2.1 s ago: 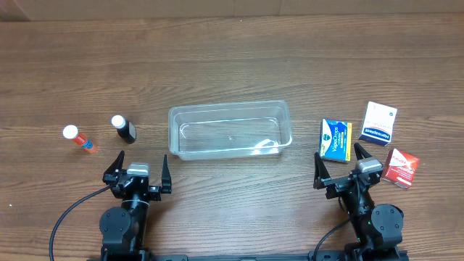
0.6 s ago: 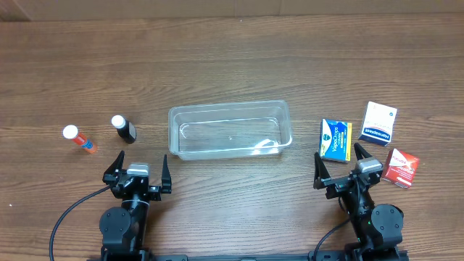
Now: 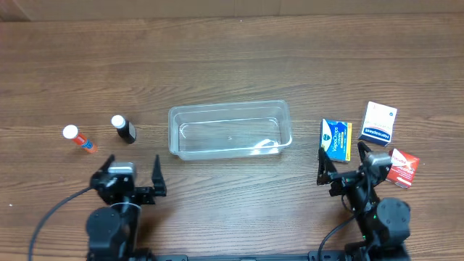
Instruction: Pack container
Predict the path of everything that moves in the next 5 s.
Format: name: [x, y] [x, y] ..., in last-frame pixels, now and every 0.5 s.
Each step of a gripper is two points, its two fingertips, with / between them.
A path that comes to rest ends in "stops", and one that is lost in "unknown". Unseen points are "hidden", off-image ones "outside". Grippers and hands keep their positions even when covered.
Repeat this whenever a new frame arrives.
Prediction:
dark bottle with white cap: [124, 129] hidden hidden [124, 129] [124, 129] [138, 103] [170, 116] [185, 125] [182, 133] stops
robot's left gripper: [115, 157]/[158, 156] [94, 131]/[143, 126] [91, 116]/[133, 105] [108, 129]/[142, 120] [115, 129]/[127, 126] [132, 105]/[140, 102] [178, 110]/[186, 109] [180, 122]/[187, 120] [171, 125]/[193, 120] [94, 108]/[136, 88] [42, 157]/[75, 127]
robot's right gripper: [321, 149]/[360, 143] [317, 116]/[357, 117] stops

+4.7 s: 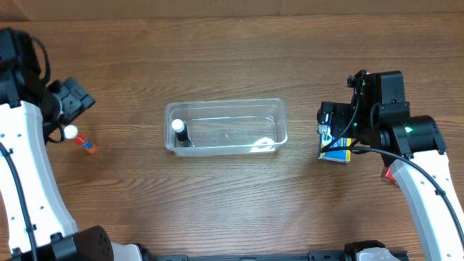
orange tube with white cap: [80, 139] [80, 139] [80, 139] [93, 126] [135, 105] [168, 105] [177, 115] stops
robot's left gripper: [40, 138]/[80, 106] [54, 153]/[85, 125] [66, 147]/[84, 132] [76, 142]/[83, 137] [148, 84]/[158, 82] [168, 103]/[176, 102] [174, 116]/[182, 115] [170, 114]/[188, 111] [147, 89]/[187, 84] [70, 89]/[119, 72] [70, 88]/[119, 71]
robot's right gripper: [318, 116]/[359, 118] [318, 116]/[359, 118] [318, 116]/[359, 118] [318, 116]/[359, 118] [318, 116]/[359, 118] [318, 116]/[359, 118] [318, 116]/[359, 118] [318, 116]/[359, 118] [323, 115]/[364, 120] [328, 136]/[364, 145] [319, 140]/[353, 148]

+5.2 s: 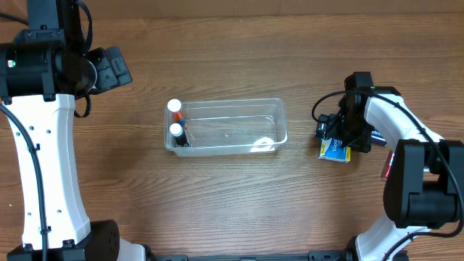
blue and yellow VapoDrops box: [336, 141] [336, 141] [337, 123] [265, 118] [259, 125] [261, 129] stops
white and navy Hansaplast box: [378, 123] [378, 123] [378, 123] [378, 123] [378, 123] [378, 123] [378, 123] [378, 117] [375, 83] [256, 111] [230, 125]
robot's right gripper: [318, 140]/[351, 148] [319, 143]/[349, 150] [323, 126]/[349, 132] [254, 127]/[278, 124] [248, 130]/[278, 127] [349, 56]/[394, 67] [367, 115]/[403, 127] [363, 126]/[391, 136] [357, 86]/[385, 93] [227, 121]/[252, 115] [219, 135]/[244, 129]

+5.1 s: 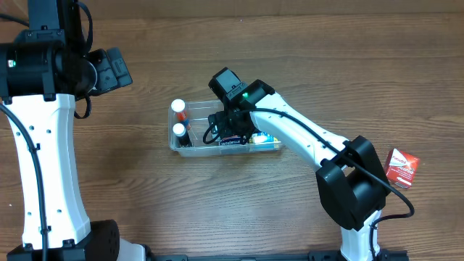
red Panadol box: [400, 168] [400, 168] [400, 168] [400, 168] [400, 168] [395, 158] [350, 113] [274, 118] [264, 126] stops
robot's left gripper: [71, 91]/[119, 73] [71, 92]/[120, 74] [71, 90]/[119, 73] [71, 90]/[119, 73] [71, 90]/[119, 73] [71, 90]/[119, 73] [71, 90]/[119, 73] [71, 93]/[120, 76] [71, 93]/[120, 76] [117, 65]/[164, 62] [117, 82]/[165, 82]
robot's right gripper: [217, 135]/[246, 128] [274, 76]/[315, 81] [428, 128]/outside [404, 149]/[440, 175] [388, 156]/[420, 180] [390, 159]/[414, 177] [338, 91]/[367, 98] [247, 116]/[273, 113] [248, 128]/[281, 124] [306, 63]/[346, 67] [328, 70]/[372, 80]

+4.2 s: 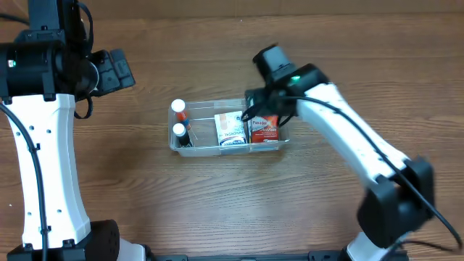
robot's left gripper: [77, 90]/[125, 74] [117, 76]/[163, 74] [105, 91]/[159, 95] [112, 171]/[159, 173] [117, 178]/[162, 180] [117, 179]/[162, 180] [117, 179]/[162, 180] [117, 179]/[162, 180] [115, 180]/[161, 181] [114, 159]/[156, 156] [115, 156]/[156, 153]
robot's right gripper: [254, 106]/[289, 103] [311, 69]/[351, 75] [336, 89]/[381, 98] [337, 141]/[377, 154] [333, 142]/[373, 155] [325, 149]/[367, 143] [316, 153]/[356, 142] stops

